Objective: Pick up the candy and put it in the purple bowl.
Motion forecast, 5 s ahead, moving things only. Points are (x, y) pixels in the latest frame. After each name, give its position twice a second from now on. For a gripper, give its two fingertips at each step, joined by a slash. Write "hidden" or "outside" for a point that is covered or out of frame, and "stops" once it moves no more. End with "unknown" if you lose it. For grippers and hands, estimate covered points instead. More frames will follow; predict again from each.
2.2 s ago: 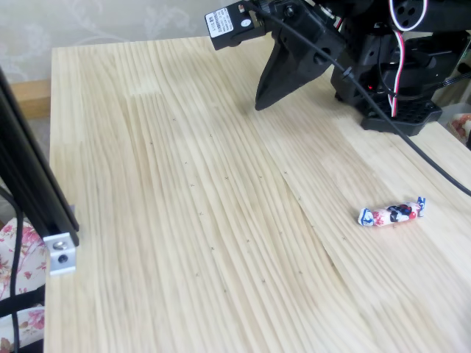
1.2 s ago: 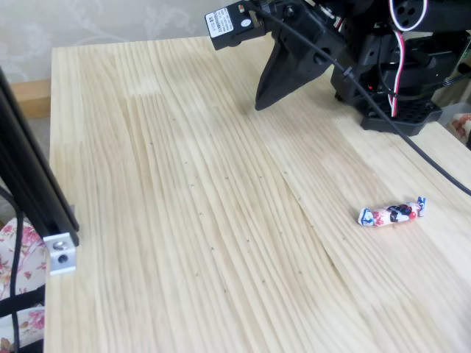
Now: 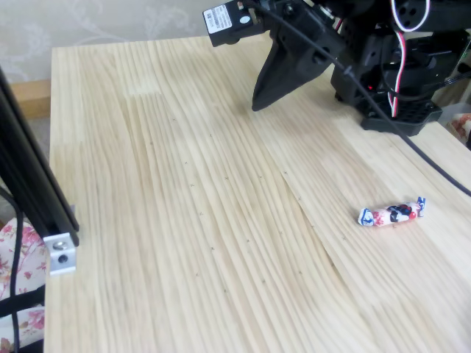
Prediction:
black robot gripper: (254, 106)/(255, 110) (281, 101)/(283, 105) (308, 95)/(311, 100) (336, 90)/(339, 95) (376, 110)/(380, 116) (416, 130)/(421, 137) (428, 158)/(443, 171) (417, 174)/(448, 203) (400, 174)/(444, 214) (388, 189)/(435, 224) (375, 204)/(425, 234)

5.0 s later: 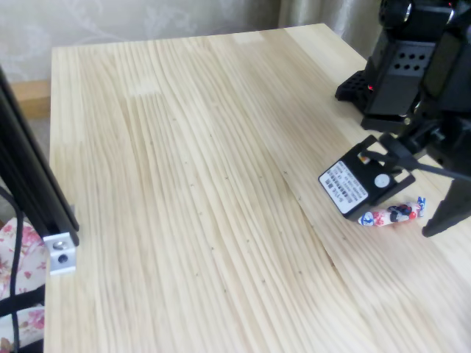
white patterned wrapped candy: (393, 214) (393, 214) (393, 214) (394, 218) (396, 222) (396, 219) (395, 217) (397, 219) (399, 222) hidden hidden
black robot gripper: (375, 204)/(425, 234) (382, 202)/(423, 233) (389, 199)/(421, 233) (399, 204)/(421, 229) (405, 210)/(420, 228) (399, 208)/(416, 231) (393, 206)/(412, 235) (397, 209)/(411, 234) (403, 214)/(409, 233) outside outside

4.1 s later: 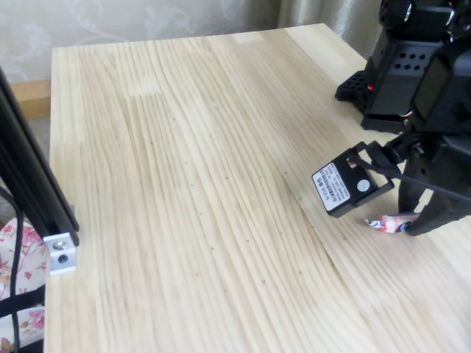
black robot gripper: (404, 215)/(409, 232) outside outside outside outside outside outside outside outside (245, 106)/(246, 110) (245, 104)/(246, 109)

